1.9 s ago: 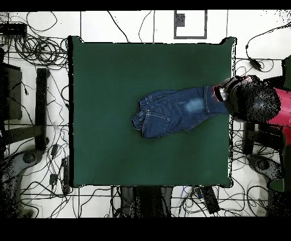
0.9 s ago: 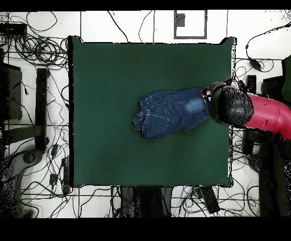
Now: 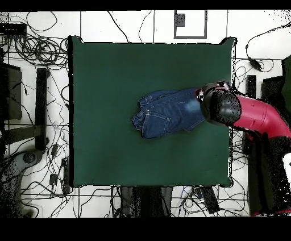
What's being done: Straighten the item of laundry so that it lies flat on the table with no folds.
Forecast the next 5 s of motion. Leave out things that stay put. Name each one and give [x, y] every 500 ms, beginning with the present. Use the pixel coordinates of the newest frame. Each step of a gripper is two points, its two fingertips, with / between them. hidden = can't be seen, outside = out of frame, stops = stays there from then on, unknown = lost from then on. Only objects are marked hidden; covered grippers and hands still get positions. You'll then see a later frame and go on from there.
gripper: [206, 88]/[216, 84] [201, 94]/[211, 91] [200, 94]/[209, 92] [199, 94]/[208, 92] [195, 94]/[205, 91] [183, 87]/[194, 84] [178, 83]/[189, 81] [179, 87]/[190, 85] [177, 89]/[187, 87] [186, 91]/[196, 89] [205, 99]/[215, 99]

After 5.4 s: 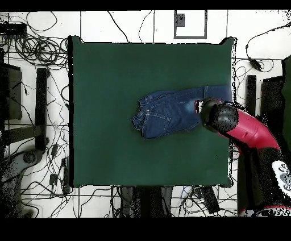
gripper: [201, 102]/[211, 102] [194, 103]/[203, 103] [194, 102]/[203, 102] [195, 99]/[204, 99] [193, 95]/[202, 95] [191, 96]/[200, 96] [191, 96]/[199, 95] [191, 95]/[200, 95] [196, 92]/[205, 91] [198, 90]/[207, 89] [198, 89]/[206, 89]

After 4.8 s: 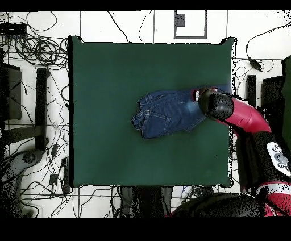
gripper: [197, 90]/[206, 89] [198, 89]/[207, 88] [204, 87]/[213, 86] [202, 86]/[211, 86] [202, 86]/[211, 85] [201, 86]/[210, 86] [196, 90]/[204, 90] [196, 89]/[205, 89] stops

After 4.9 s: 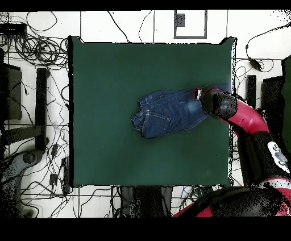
gripper: [197, 88]/[205, 88] [203, 87]/[203, 87] [203, 86]/[203, 86] [203, 86]/[203, 86] [204, 78]/[204, 78] [209, 75]/[209, 75] [204, 83]/[204, 83] [198, 91]/[198, 91] [200, 93]/[202, 92] [201, 96]/[210, 95] [200, 97]/[210, 95]

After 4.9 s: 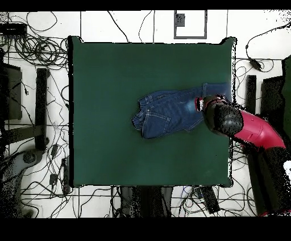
gripper: [200, 97]/[210, 95] [199, 97]/[208, 96] [197, 99]/[206, 98] [197, 101]/[206, 100] [203, 104]/[212, 103] [208, 109]/[217, 109] [208, 116]/[217, 116] [205, 120]/[214, 120] [206, 123]/[214, 122] [210, 114]/[220, 113] [213, 111]/[223, 110]

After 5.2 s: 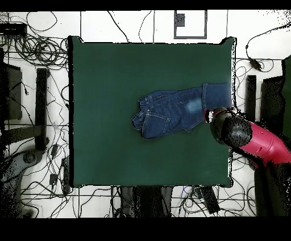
gripper: [211, 110]/[221, 109] [205, 108]/[215, 107] [201, 106]/[210, 105] [200, 105]/[209, 104] [200, 104]/[209, 103] [197, 105]/[206, 104] [194, 107]/[203, 106] [195, 106]/[204, 106] [196, 106]/[204, 105] [203, 102]/[212, 101] [208, 99]/[218, 99]

